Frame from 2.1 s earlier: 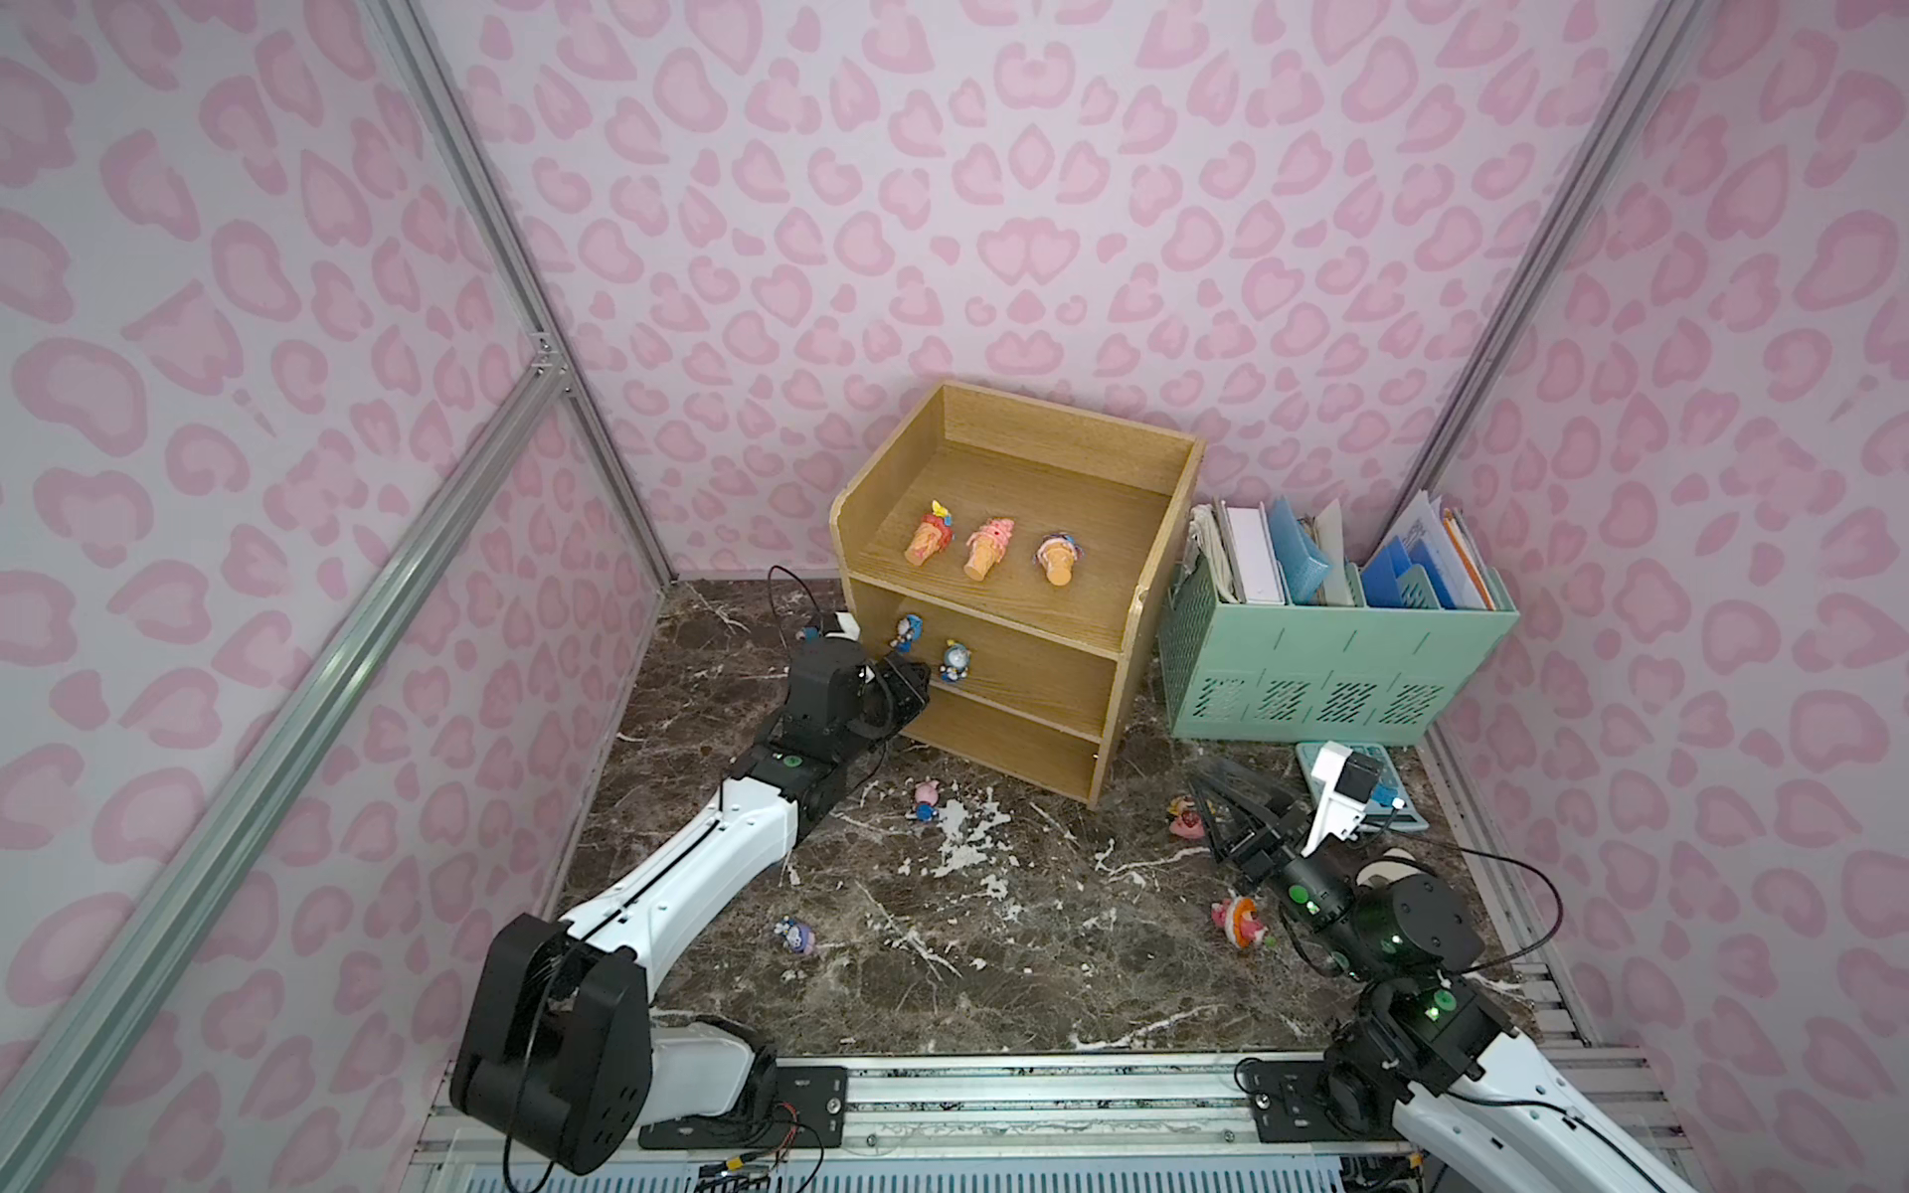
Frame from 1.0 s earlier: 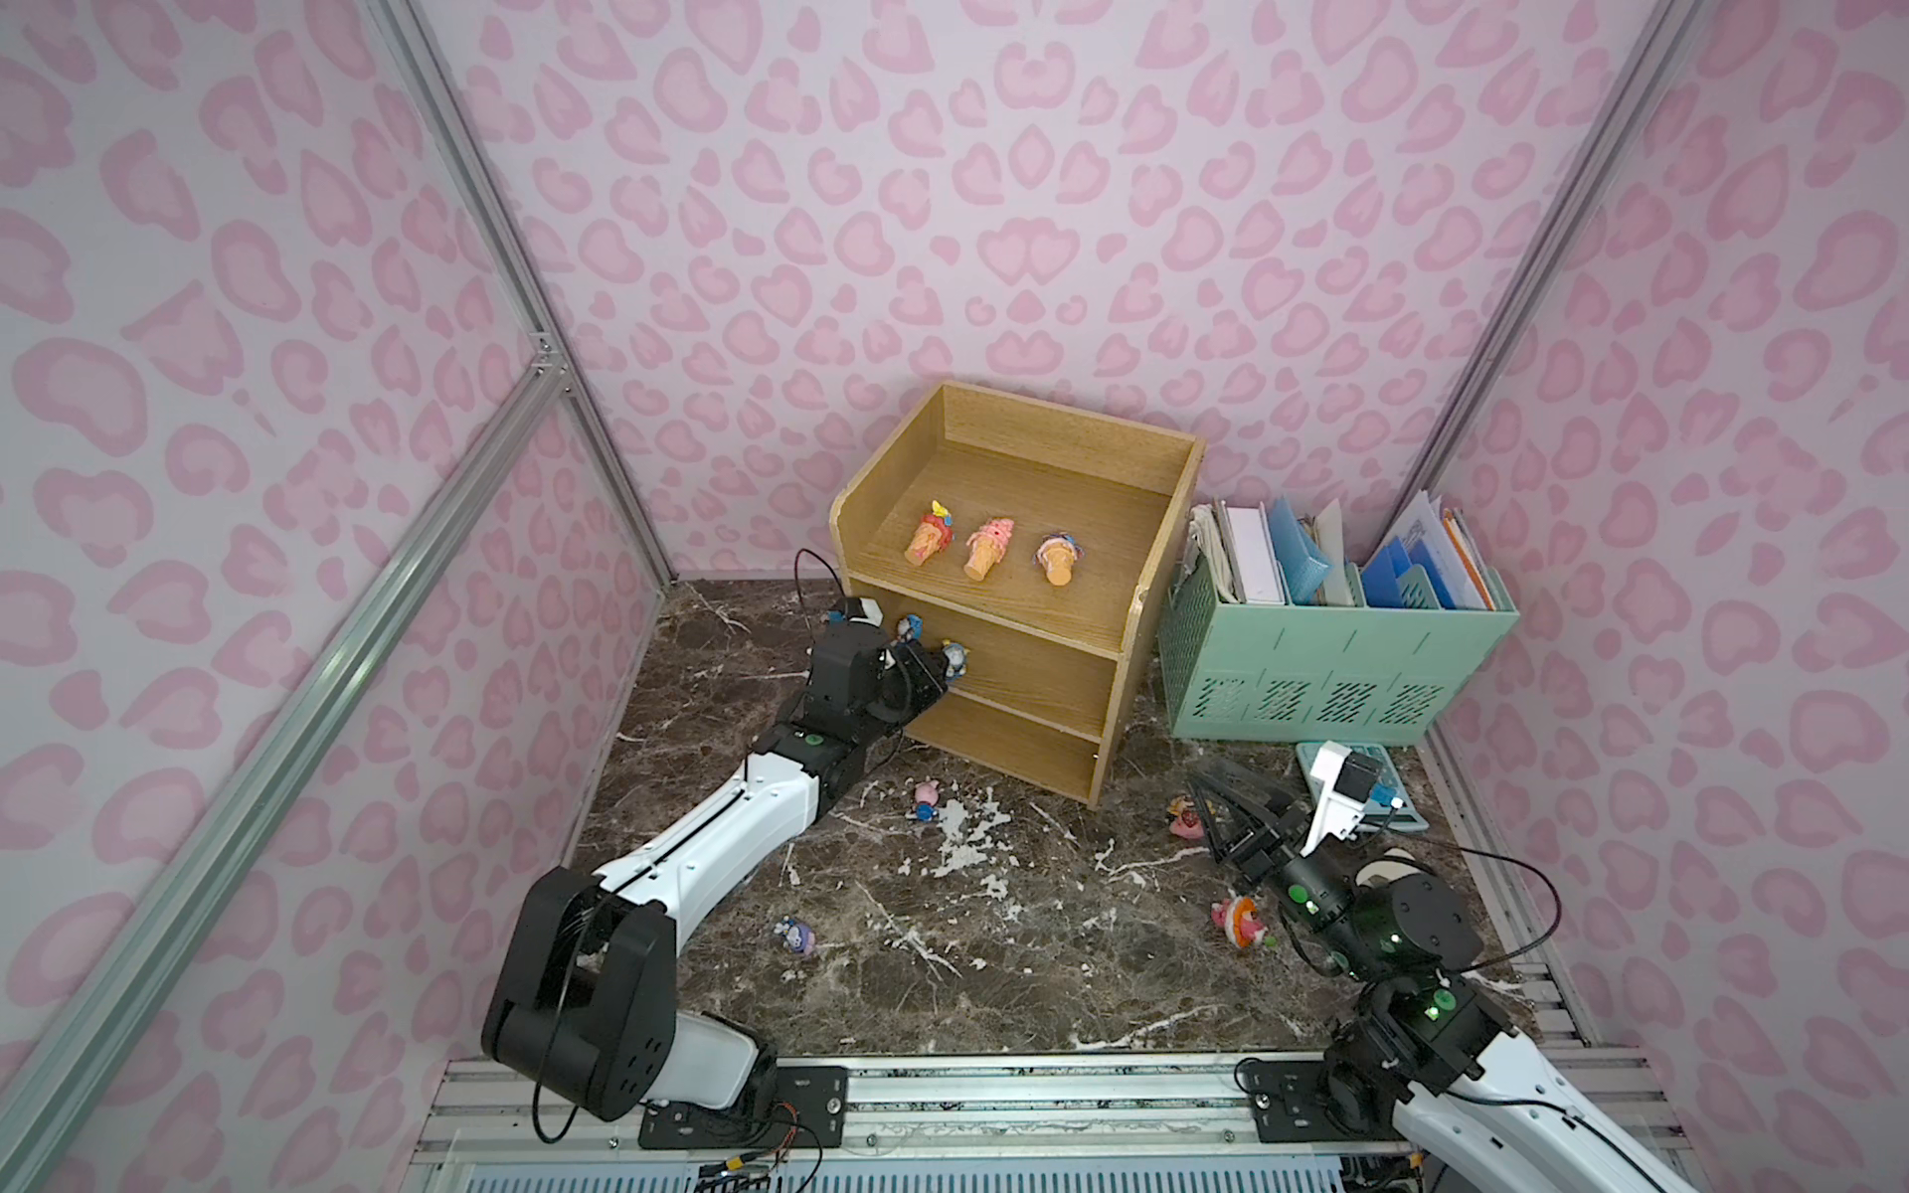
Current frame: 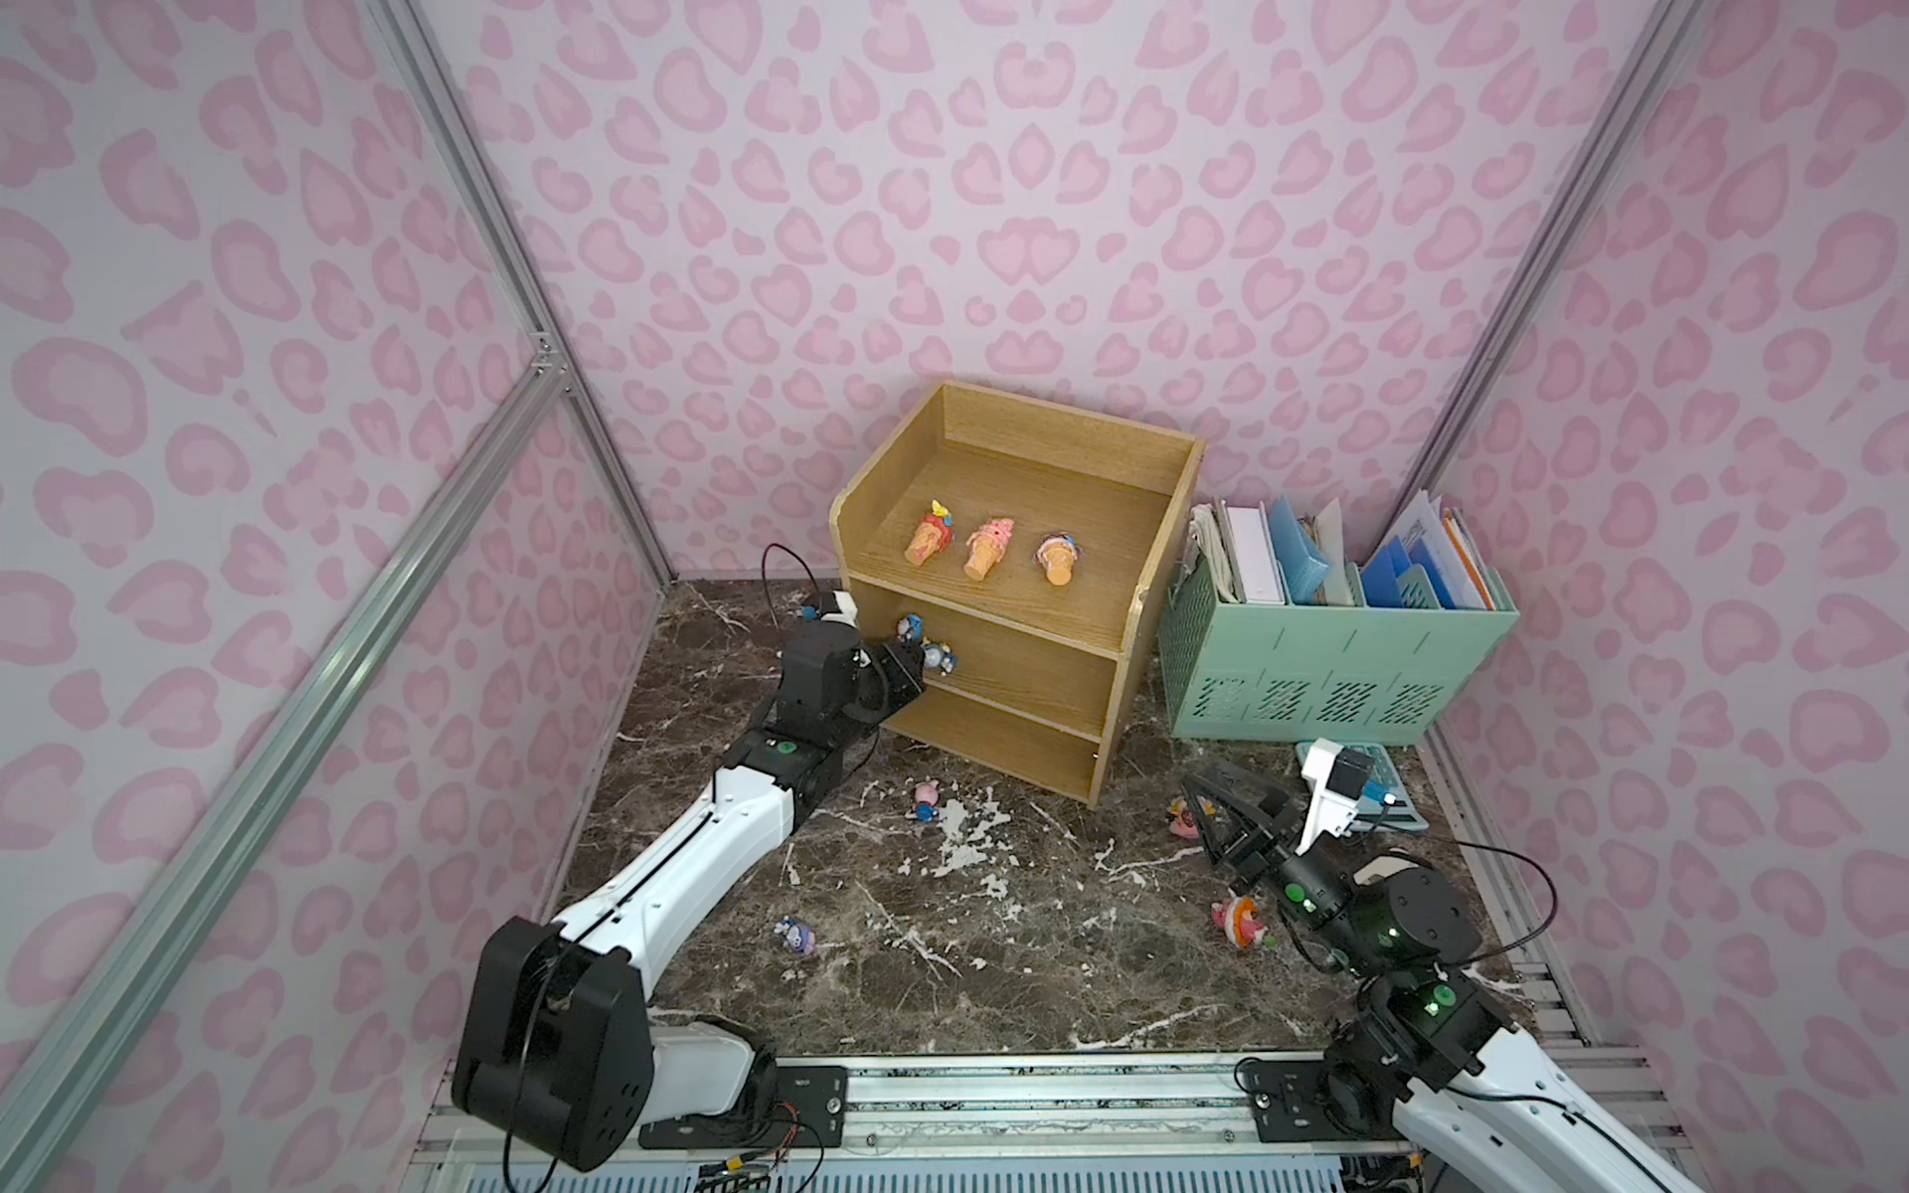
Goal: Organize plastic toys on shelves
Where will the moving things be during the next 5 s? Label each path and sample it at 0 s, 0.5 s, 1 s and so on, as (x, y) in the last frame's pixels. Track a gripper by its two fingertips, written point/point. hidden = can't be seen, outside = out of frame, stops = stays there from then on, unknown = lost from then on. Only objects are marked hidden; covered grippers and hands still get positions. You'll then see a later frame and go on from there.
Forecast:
robot's left gripper: (916, 655)/(922, 650) (832, 726)/(860, 701) (801, 762)/(838, 727) (780, 766)/(823, 734) (771, 771)/(816, 738) (766, 773)/(812, 741) (761, 775)/(808, 742) (759, 775)/(806, 744) (754, 775)/(802, 743) stops
robot's right gripper: (1184, 779)/(1206, 762) (1042, 835)/(1076, 785) (948, 719)/(989, 679) (917, 678)/(959, 642) (912, 679)/(946, 648) (906, 680)/(937, 651) (910, 661)/(940, 641) (922, 658)/(948, 643) (928, 648)/(956, 641) (928, 643)/(970, 639) (901, 676)/(966, 658)

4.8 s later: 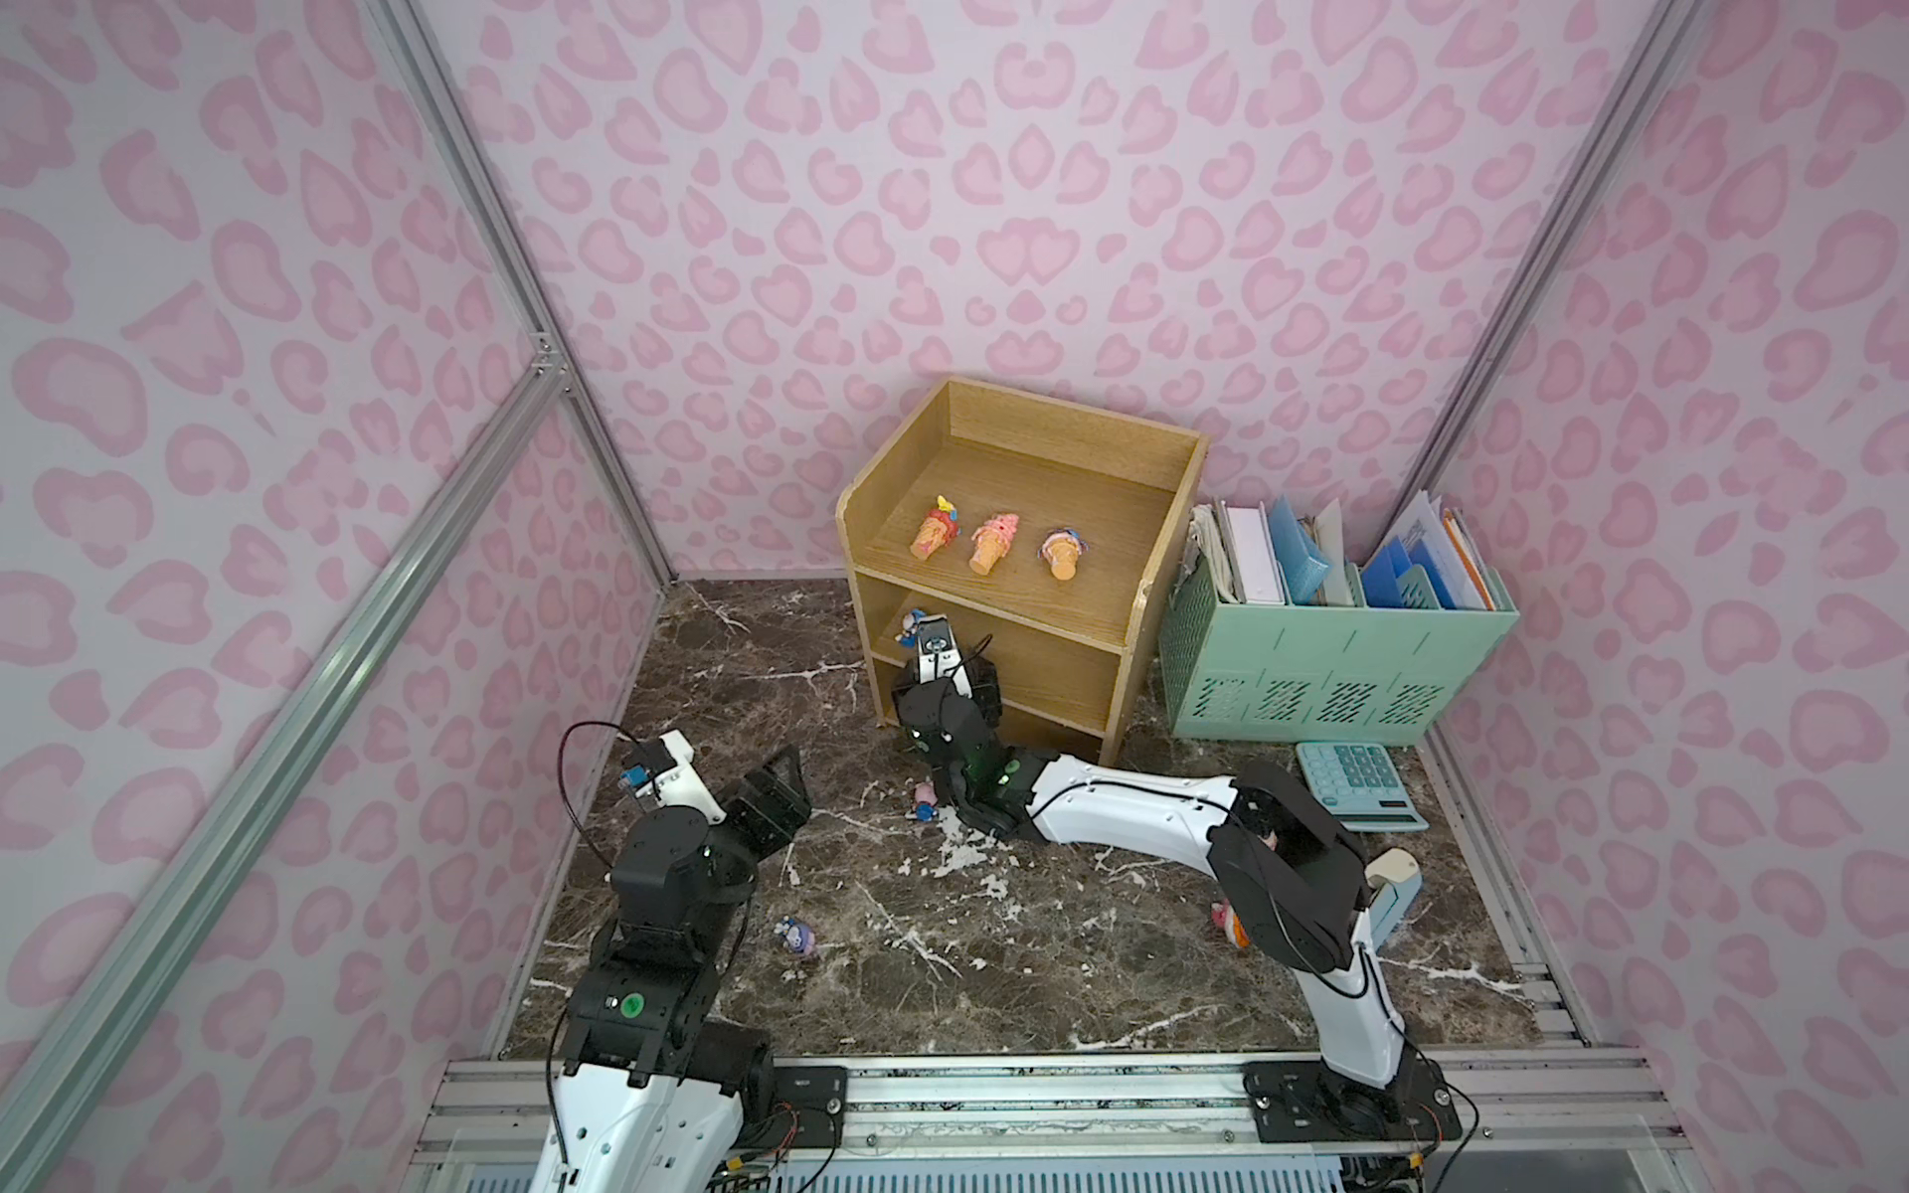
robot's left gripper: (745, 781)/(793, 749) (774, 770)/(817, 746) (918, 733)/(928, 728) (944, 683)/(952, 677) (955, 672)/(957, 671) (951, 668)/(953, 667) (937, 666)/(938, 665) (930, 665)/(932, 664) (920, 669)/(925, 666) (809, 796)/(854, 766) (875, 827)/(925, 817)
robot's right gripper: (912, 660)/(968, 650) (926, 727)/(991, 695) (1041, 779)/(1092, 740) (1070, 789)/(1117, 750) (1084, 789)/(1130, 752) (1089, 787)/(1134, 750) (1090, 787)/(1136, 749) (1094, 784)/(1141, 747) (1100, 787)/(1147, 749) (977, 853)/(1011, 812) (992, 851)/(1029, 821)

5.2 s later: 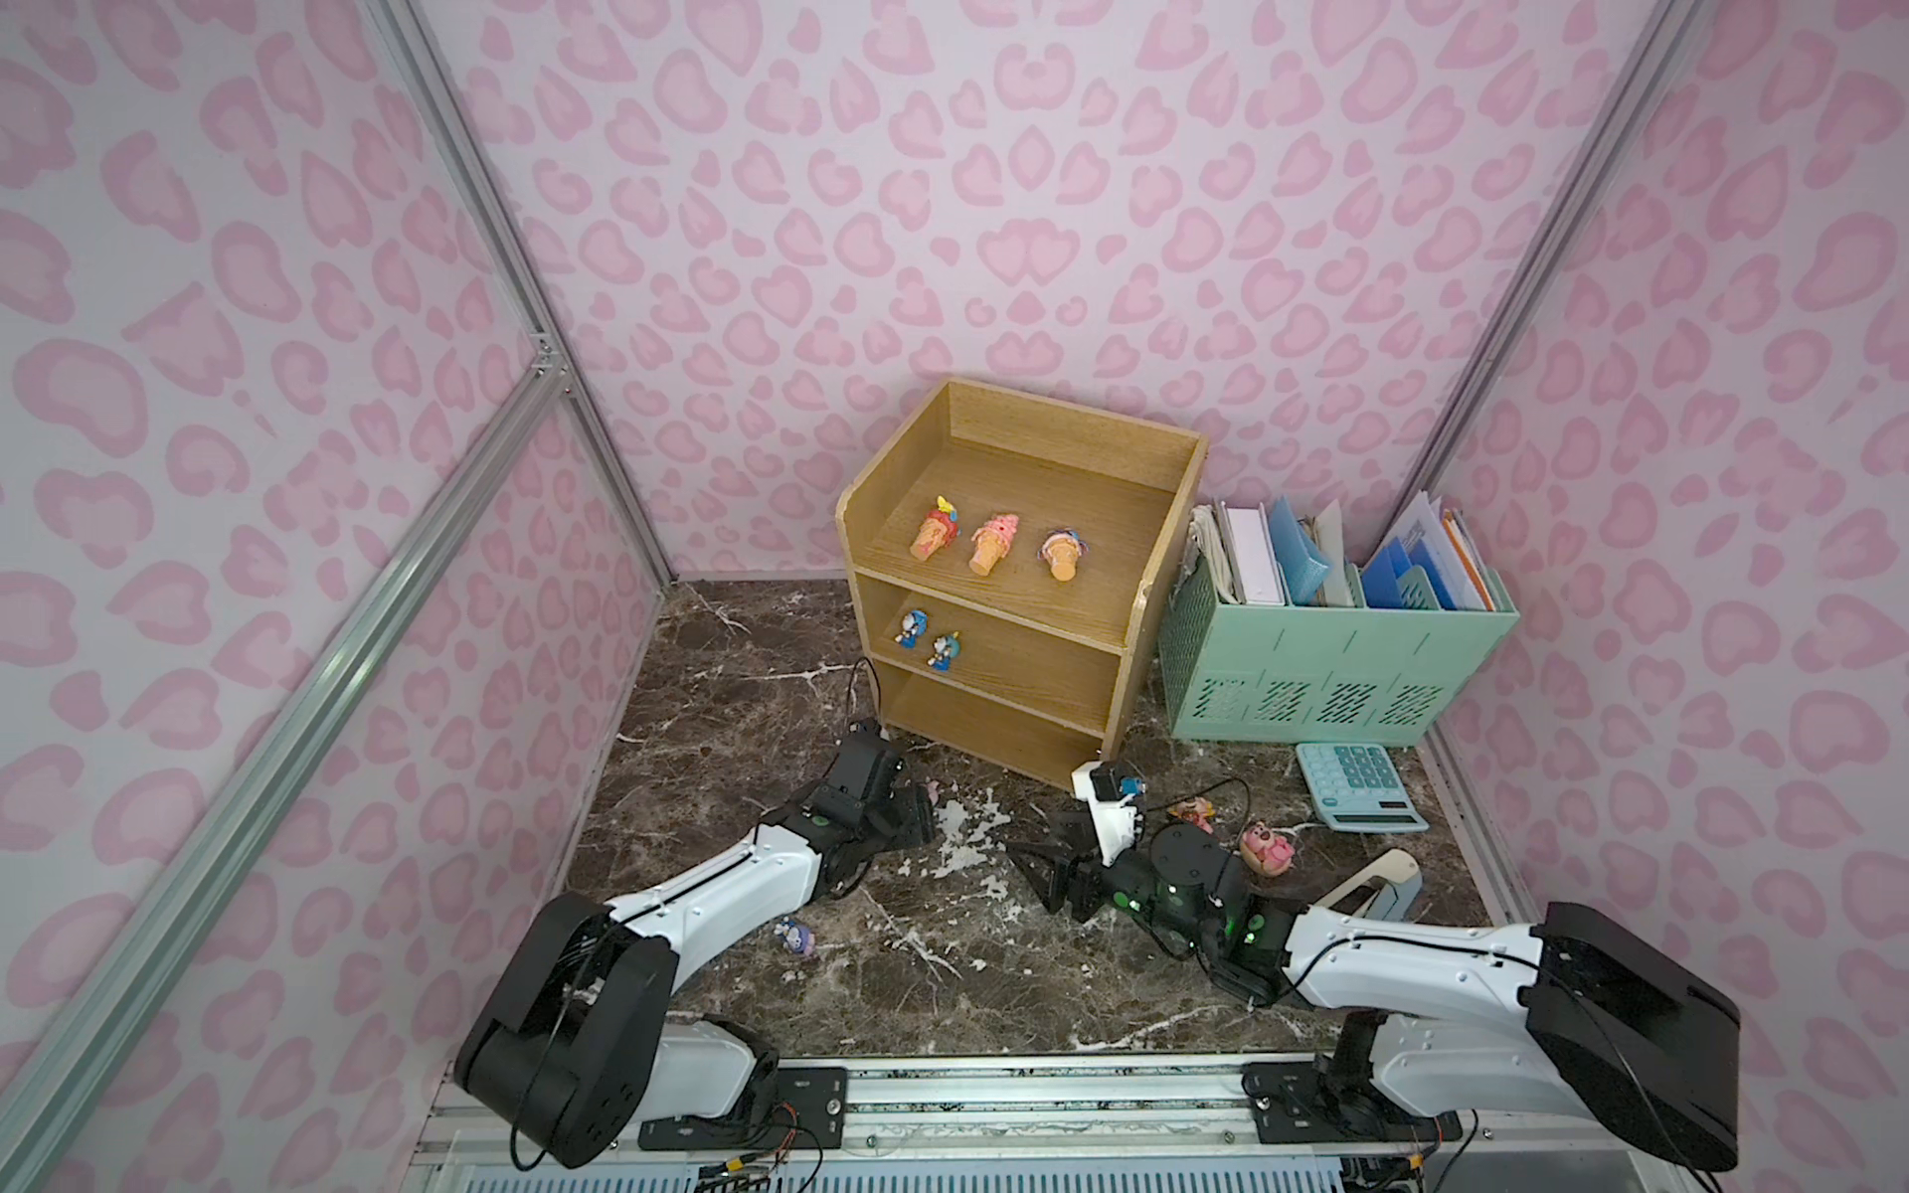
robot's left gripper: (882, 814)/(931, 806) (905, 802)/(939, 798) (919, 800)/(937, 798) (1006, 823)/(1015, 829) (1051, 872)/(1052, 886) (1051, 900)/(1052, 914) (1050, 907)/(1051, 920) (1051, 891)/(1053, 916) (965, 830)/(998, 883) (1011, 860)/(1032, 934) (1040, 853)/(1053, 919)
robot's right gripper: (1008, 846)/(1045, 818) (1019, 842)/(1056, 815) (1025, 841)/(1060, 813) (1108, 836)/(1137, 768) (1118, 904)/(1109, 790) (1069, 936)/(1050, 853) (1045, 933)/(1033, 880) (1051, 925)/(1044, 888) (1070, 867)/(1071, 839) (1069, 880)/(1074, 863) (1065, 888)/(1069, 873)

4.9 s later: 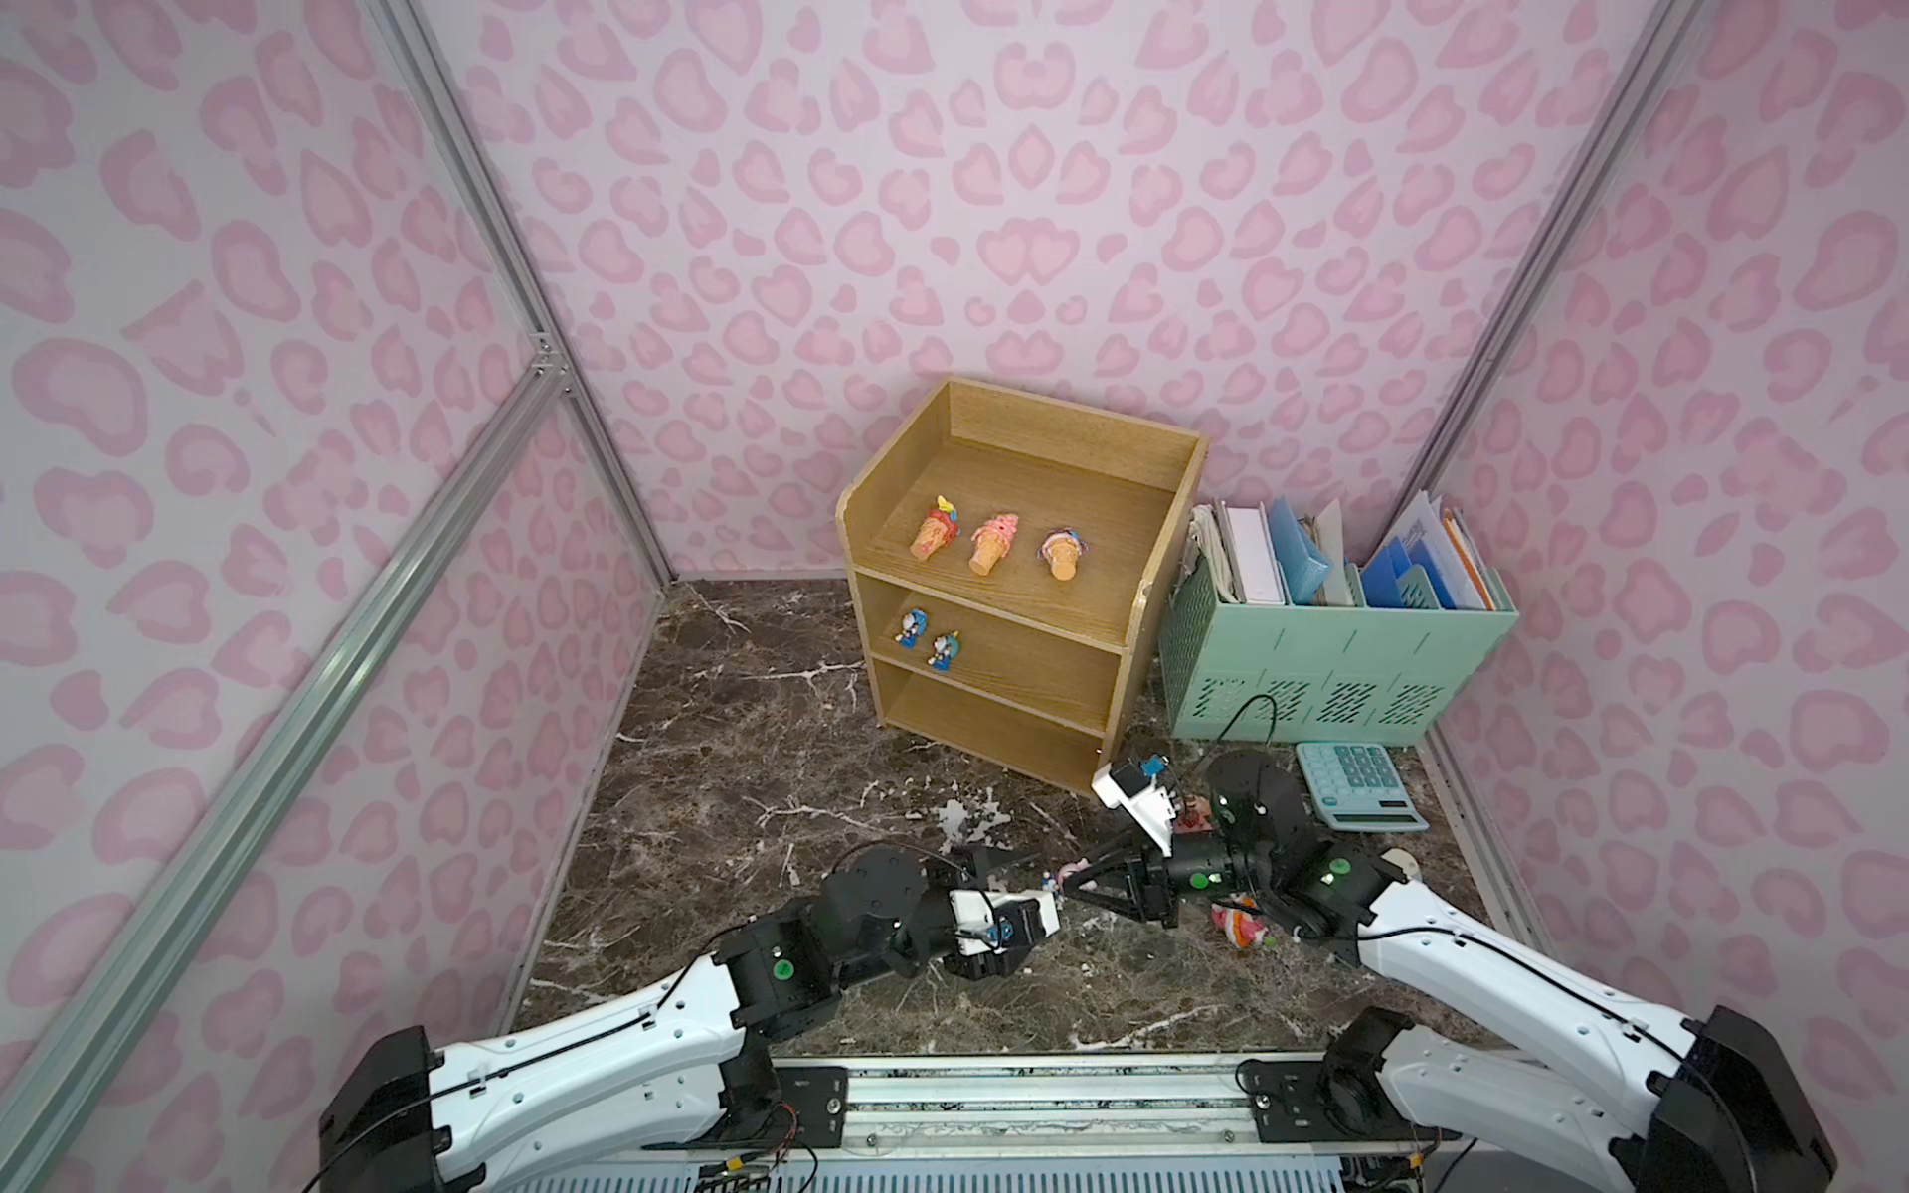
robot's left gripper: (1037, 854)/(1050, 922) (1047, 860)/(1055, 916) (1030, 858)/(1038, 914) (1034, 867)/(1037, 916) (1044, 877)/(1045, 913) (1045, 884)/(1045, 914) (1048, 886)/(1048, 913) (1044, 895)/(1044, 918) (1000, 792)/(1013, 811) (997, 688)/(1016, 701) (984, 664)/(1005, 676)
robot's right gripper: (1065, 887)/(1069, 871) (1061, 888)/(1064, 874) (1060, 883)/(1063, 875) (1059, 894)/(1061, 895) (1059, 893)/(1059, 897) (1060, 896)/(1060, 904) (1060, 895)/(1059, 904) (1065, 882)/(1063, 899) (1138, 830)/(1150, 822) (1222, 787)/(1251, 780) (1223, 790)/(1250, 781)

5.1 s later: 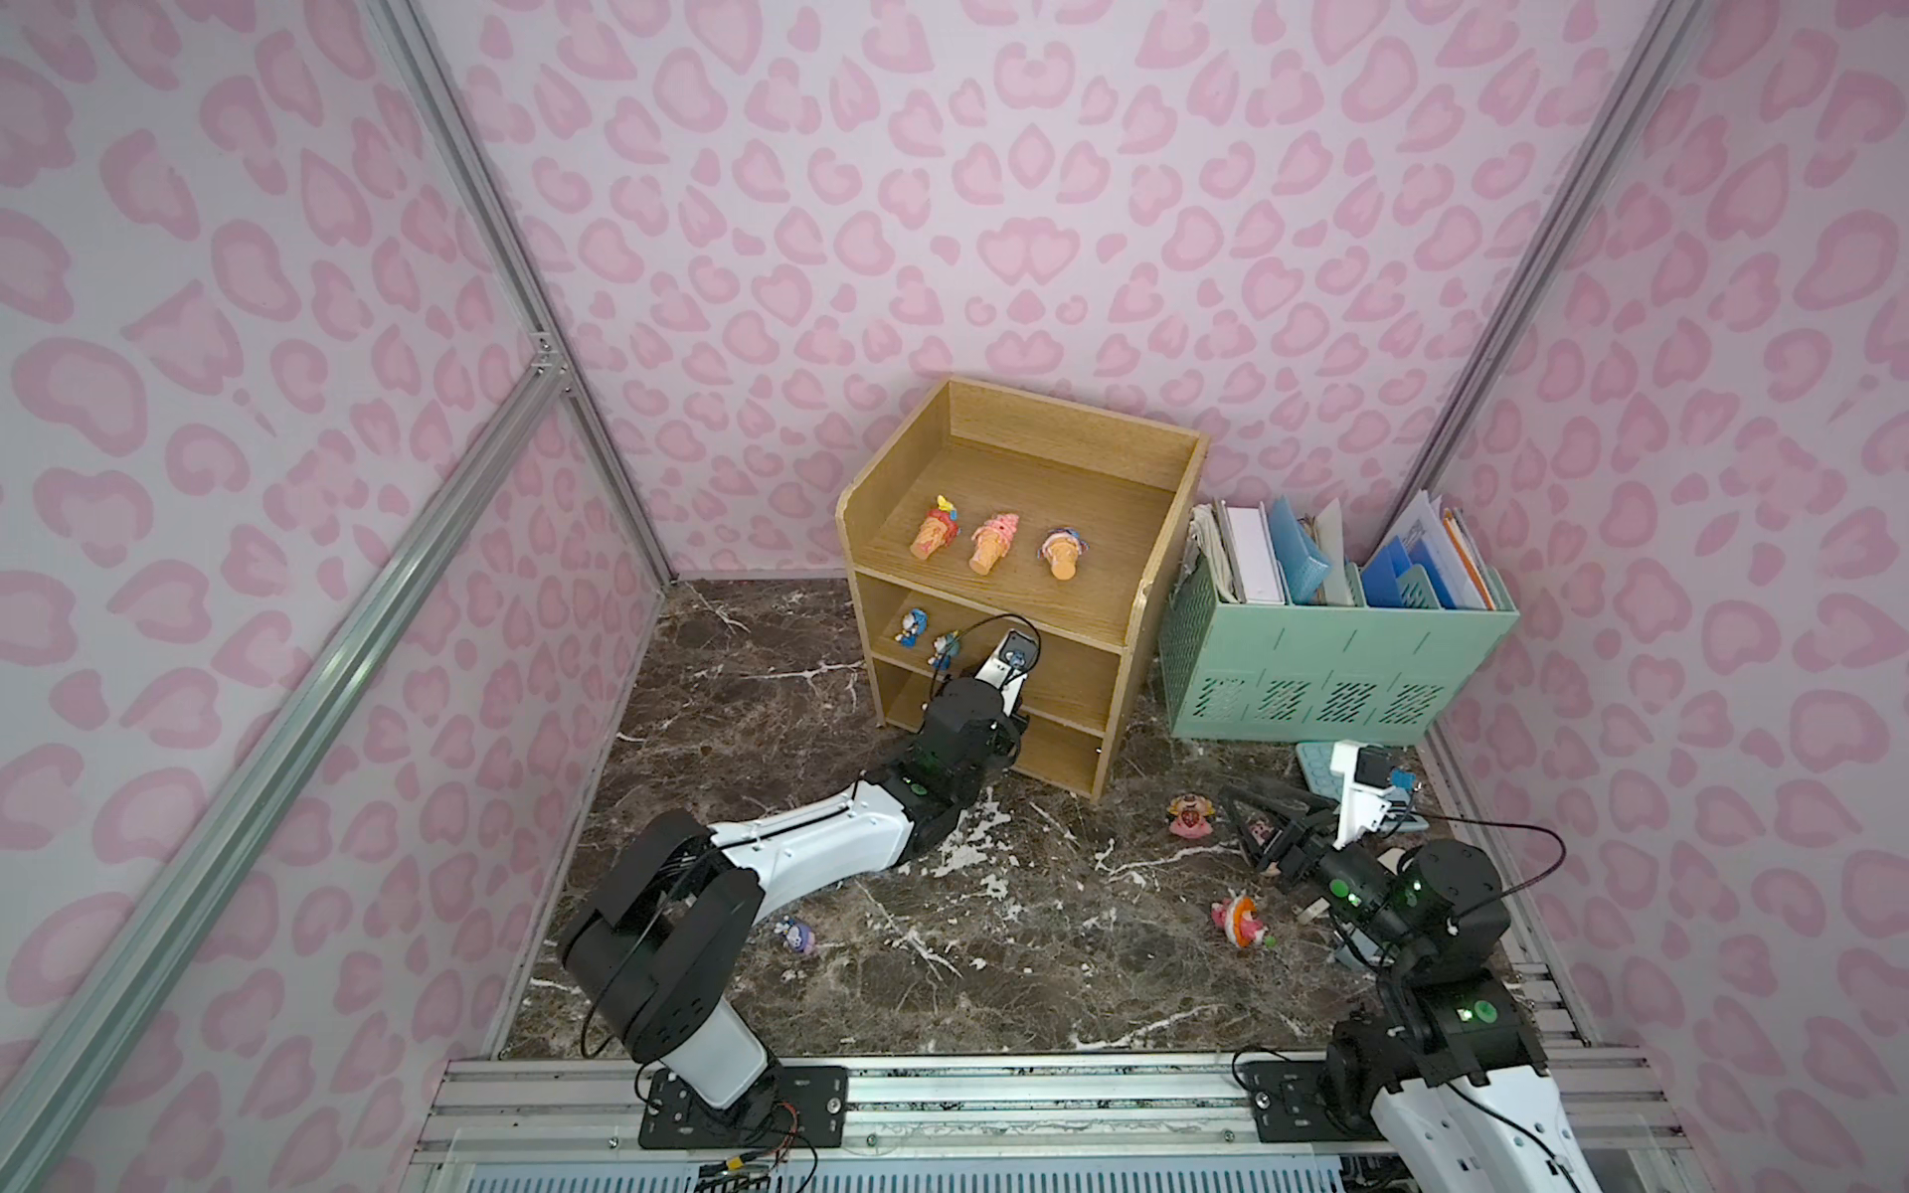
purple and blue figurine: (793, 934) (793, 934) (793, 934) (793, 934) (793, 934) (798, 939) (805, 948) hidden (892, 916) (963, 895) (975, 880)
robot's left gripper: (983, 662)/(1005, 673) (975, 661)/(1009, 678) (963, 670)/(1018, 706) (800, 765)/(864, 745) (755, 896)/(794, 870) (766, 953)/(801, 920) (792, 943)/(818, 916) (819, 934)/(836, 913) (885, 907)/(898, 887) (951, 888)/(965, 868) (960, 882)/(973, 860)
robot's right gripper: (1223, 790)/(1251, 781) (1226, 790)/(1254, 781) (1223, 795)/(1250, 786) (1193, 838)/(1211, 813) (1026, 921)/(1049, 879) (1007, 913)/(1030, 872) (1016, 913)/(1039, 872) (1010, 922)/(1031, 882) (997, 946)/(1016, 905) (955, 930)/(985, 883) (956, 896)/(989, 865)

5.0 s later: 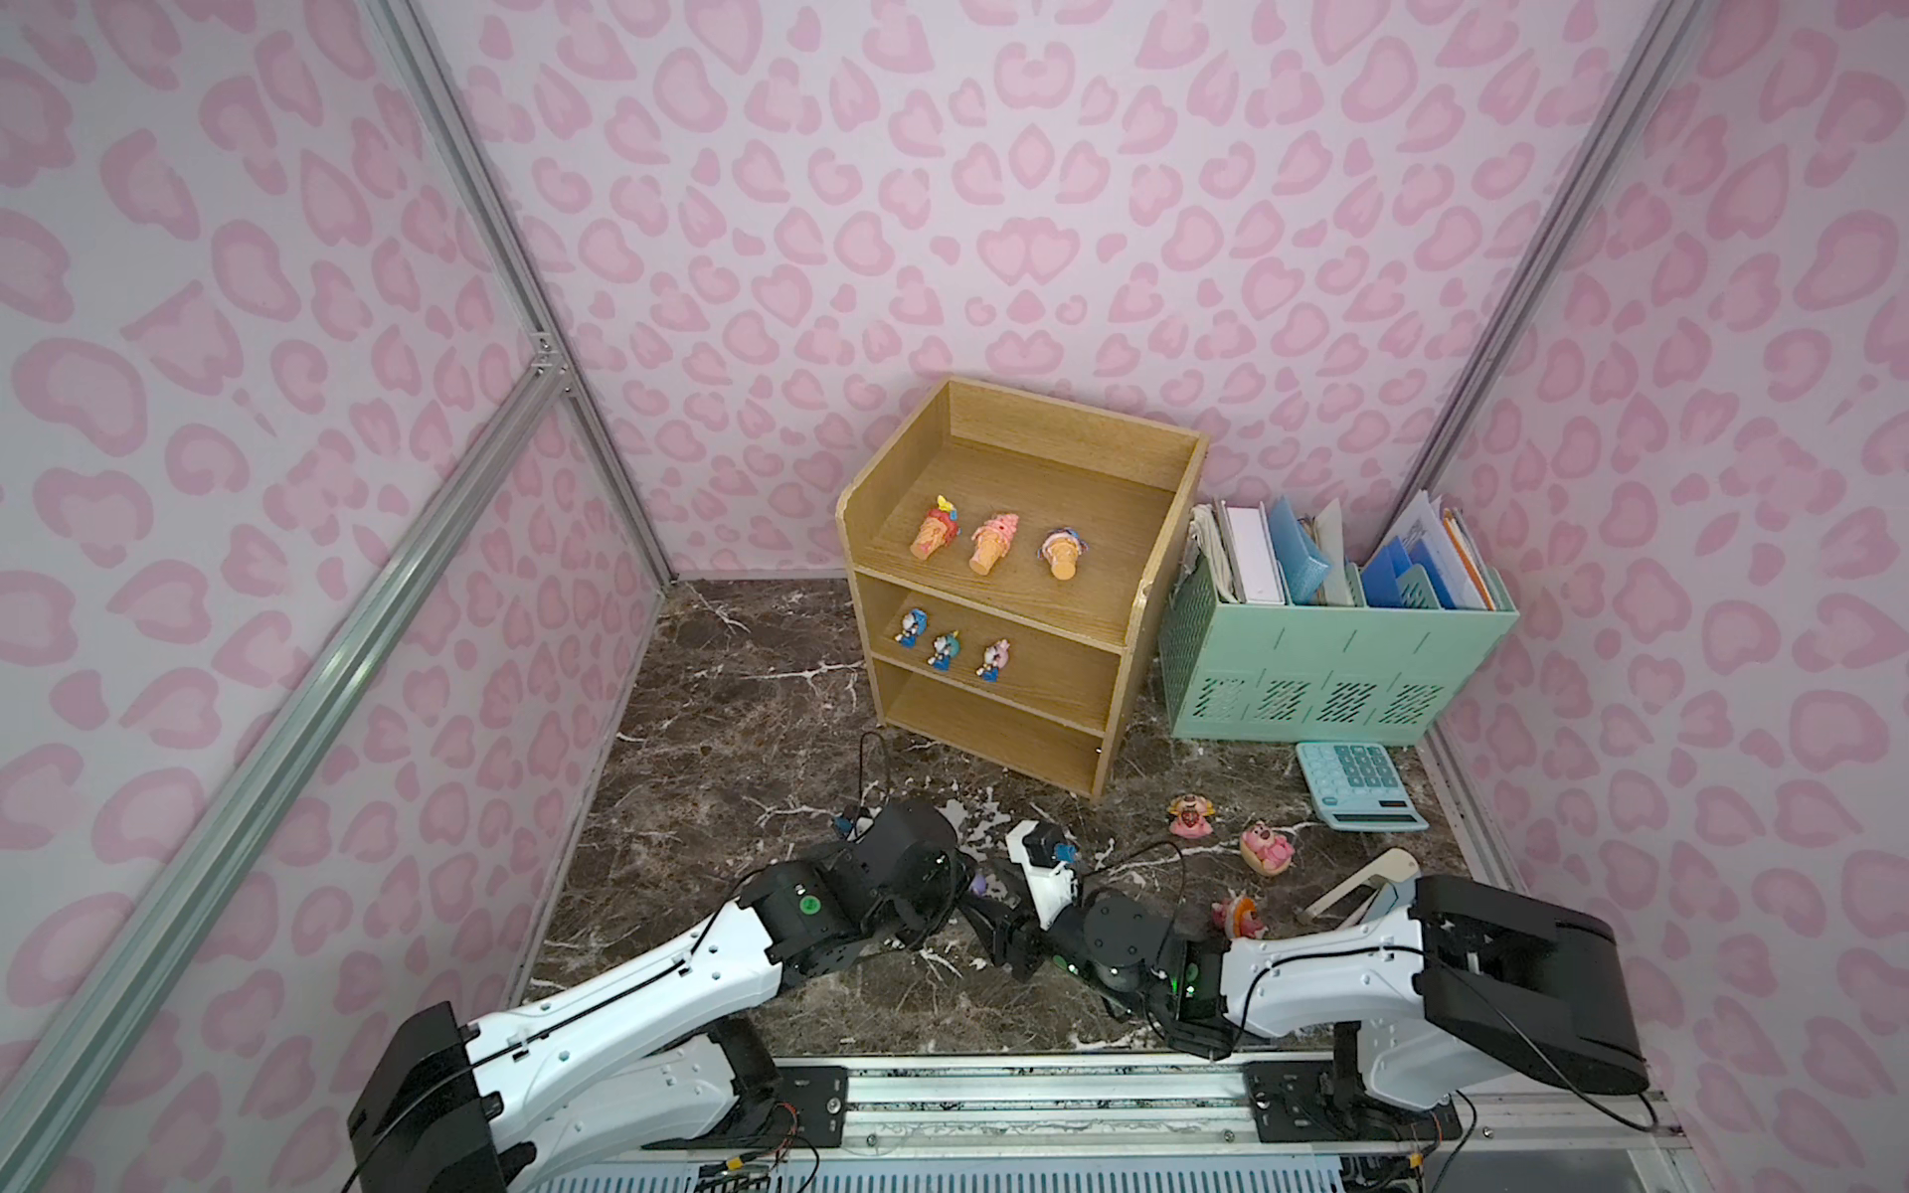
robot's left gripper: (960, 882)/(973, 860) (956, 883)/(969, 861) (909, 895)/(945, 860) (885, 881)/(954, 876) (839, 867)/(906, 859) (817, 880)/(882, 870) (812, 878)/(876, 867) (799, 877)/(865, 865) (805, 883)/(870, 874) (914, 903)/(951, 893) (966, 885)/(1012, 874)
robot's right gripper: (956, 896)/(989, 865) (951, 881)/(974, 864) (1006, 881)/(1030, 863) (1070, 928)/(1108, 847) (1097, 933)/(1095, 872) (1078, 909)/(1075, 863) (1057, 894)/(1061, 875) (982, 892)/(1003, 888) (960, 878)/(1000, 880) (1067, 898)/(1094, 889) (1099, 866)/(1120, 856)

